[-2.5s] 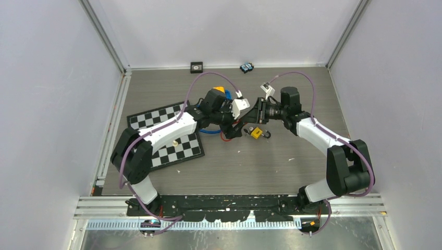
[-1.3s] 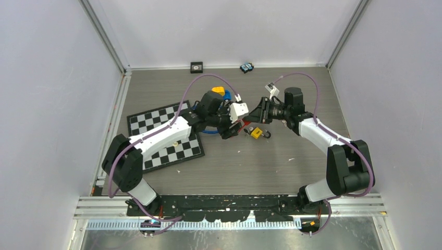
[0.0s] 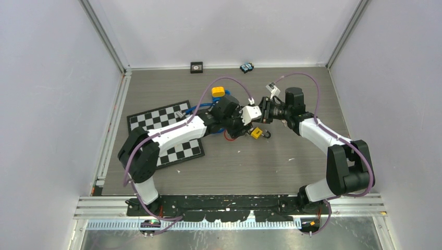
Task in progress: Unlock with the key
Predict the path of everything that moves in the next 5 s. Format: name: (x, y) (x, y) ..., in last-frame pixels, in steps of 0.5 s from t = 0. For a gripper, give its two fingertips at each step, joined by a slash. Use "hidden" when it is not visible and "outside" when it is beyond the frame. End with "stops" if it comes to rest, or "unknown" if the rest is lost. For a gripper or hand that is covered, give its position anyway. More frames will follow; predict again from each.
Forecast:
red cable padlock: (237, 129) (234, 131) (232, 132) (239, 125) (253, 102) (262, 103) (266, 106) stops
robot's left gripper: (242, 125)/(245, 133) (242, 130)/(243, 131) (232, 117)/(237, 127) (215, 100)/(223, 110) (216, 100)/(224, 111) (218, 102)/(226, 112) (216, 105)/(227, 119) (209, 102)/(222, 117) (204, 110)/(214, 127) (208, 120)/(209, 137) (212, 135)/(212, 139)
robot's right gripper: (245, 118)/(247, 119) (247, 120)/(249, 120) (249, 118)/(251, 119) (255, 108)/(257, 109) (272, 89)/(274, 91) (286, 93)/(288, 95) (285, 107)/(287, 109) (285, 107)/(290, 111) (293, 98)/(302, 102) (293, 108)/(304, 110) (289, 113)/(299, 115)

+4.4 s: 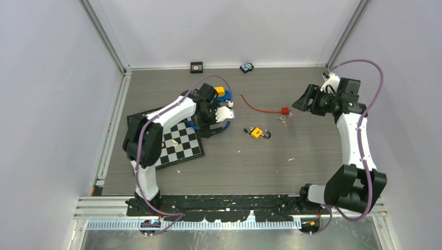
blue loop cable lock: (209, 118) (209, 118) (217, 124) (223, 120) (231, 133) (233, 147) stops
robot's left gripper: (207, 120)/(209, 137) (211, 132)/(211, 139) (220, 139)/(220, 140) (222, 130)/(222, 131) (230, 146)/(230, 147) (230, 163)/(230, 164) (237, 168)/(236, 173) (237, 165)/(235, 173) (226, 140)/(226, 156) stops
robot's right gripper: (294, 105)/(305, 108) (289, 113)/(300, 115) (288, 113)/(297, 115) (288, 112)/(298, 114) (288, 113)/(298, 114) (282, 120)/(293, 119) (282, 120)/(293, 120) (282, 119)/(293, 119) (282, 119)/(291, 117) (281, 116)/(290, 113) (280, 118)/(286, 116)

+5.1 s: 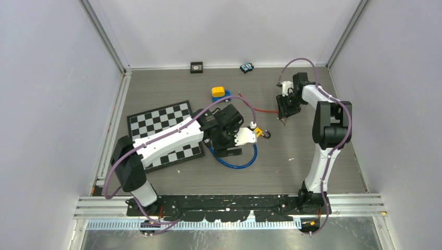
small silver keys: (282, 119) (282, 122) (281, 123) (281, 124) (282, 125) (281, 124) (272, 106) (244, 95) (235, 99) stops
robot's left gripper: (223, 140)/(224, 156) (223, 139)/(224, 156) (220, 137)/(223, 153) (217, 134)/(221, 150) (217, 134)/(221, 150) (217, 134)/(221, 150) (222, 122)/(228, 141) (226, 97)/(233, 112) (231, 102)/(233, 113) (233, 104)/(234, 107) (233, 106)/(234, 108)
robot's right gripper: (279, 118)/(286, 116) (281, 119)/(283, 118) (281, 120)/(283, 120) (280, 118)/(282, 118) (281, 121)/(285, 120) (282, 123)/(282, 123) (274, 103)/(274, 103) (246, 94)/(246, 94) (235, 98)/(235, 98) stops

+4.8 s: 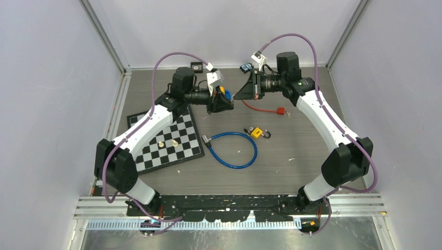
small silver keys: (233, 100) (233, 102) (233, 103) (234, 105) (234, 107) (235, 109) (234, 112) (231, 119) (231, 122) stops
robot's left gripper: (233, 105)/(234, 107) (232, 106)/(233, 111) (233, 103)/(234, 108) (235, 107)/(235, 108) (233, 110)/(233, 111) (232, 112)/(232, 112) (232, 113)/(232, 113) (229, 121)/(229, 121) stops
robot's right gripper: (234, 98)/(234, 98) (235, 100)/(236, 100) (235, 100)/(236, 100) (236, 100)/(236, 100) (237, 103)/(237, 103) (239, 106)/(239, 106) (239, 107)/(240, 106) (239, 111)/(242, 108) (229, 120)/(231, 116) stops

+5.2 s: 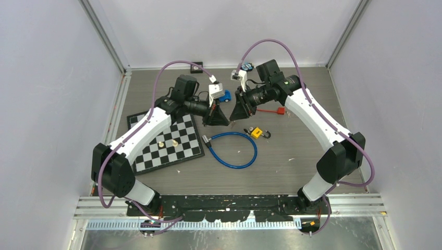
small silver keys: (232, 124) (232, 124) (231, 123) (229, 117) (227, 113) (227, 115) (226, 117) (225, 119) (225, 123) stops
robot's left gripper: (229, 123)/(229, 124) (229, 124)/(229, 124) (229, 123)/(229, 125) (227, 114)/(228, 121) (224, 114)/(225, 118) (225, 116)/(226, 117) (223, 116)/(223, 117) (222, 119)/(222, 119) stops
robot's right gripper: (230, 119)/(231, 117) (231, 119)/(231, 119) (231, 119)/(231, 119) (228, 114)/(228, 114) (228, 109)/(228, 109) (228, 111)/(228, 111) (230, 114)/(233, 110) (227, 116)/(229, 110) (225, 119)/(226, 117) stops

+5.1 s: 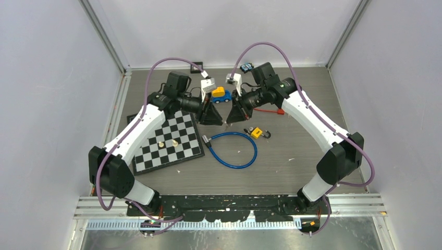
small silver keys: (227, 124) (247, 122) (259, 124) stops
robot's left gripper: (222, 119)/(222, 122) (212, 117)/(217, 129) (206, 141)/(215, 151) (206, 149)/(216, 157) (208, 145)/(219, 153) (210, 136)/(217, 142) (212, 138)/(216, 142) (213, 131)/(219, 137) (211, 129)/(220, 136) (216, 128)/(220, 131) (219, 128)/(222, 131)
robot's right gripper: (227, 122)/(227, 121) (242, 122)/(242, 122) (261, 123)/(262, 123) stops

